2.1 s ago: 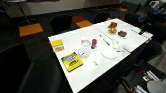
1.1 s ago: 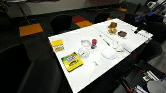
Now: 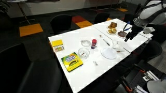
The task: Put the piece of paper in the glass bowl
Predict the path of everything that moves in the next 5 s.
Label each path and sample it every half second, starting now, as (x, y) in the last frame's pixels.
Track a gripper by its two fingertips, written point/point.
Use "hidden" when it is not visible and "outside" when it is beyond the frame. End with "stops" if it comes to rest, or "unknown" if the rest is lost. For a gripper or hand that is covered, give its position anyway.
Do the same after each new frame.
gripper: (130, 39)/(126, 41) (130, 42)/(125, 43) (130, 40)/(125, 41) (129, 39)/(124, 40) (126, 39)/(122, 40) (123, 39)/(119, 40) (121, 41)/(118, 41) (119, 42)/(119, 42) (119, 43)/(119, 43) (119, 40)/(119, 40) (121, 41)/(119, 41)

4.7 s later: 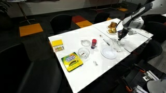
small crumpled piece of paper: (118, 42) (118, 42) (118, 43) (118, 43) (117, 42) (117, 42) (116, 40) (113, 39) (107, 40) (102, 40) (100, 41)
gripper: (120, 40)/(119, 40) (121, 41)/(118, 42) (121, 41)/(118, 42) (119, 43)/(118, 43) (119, 43)/(119, 43) (119, 41)/(119, 41) (118, 40)/(118, 40) (116, 38)/(116, 38) (109, 39)/(109, 39) (102, 40)/(102, 40) (101, 40)/(101, 40)

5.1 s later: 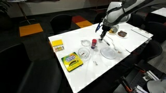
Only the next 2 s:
small crumpled piece of paper: (100, 41) (97, 42) (91, 44) (86, 49) (84, 54)
gripper: (101, 40)/(101, 40) (98, 40)/(98, 40) (92, 43)/(92, 43) (86, 47)/(86, 47) (86, 47)/(85, 49)

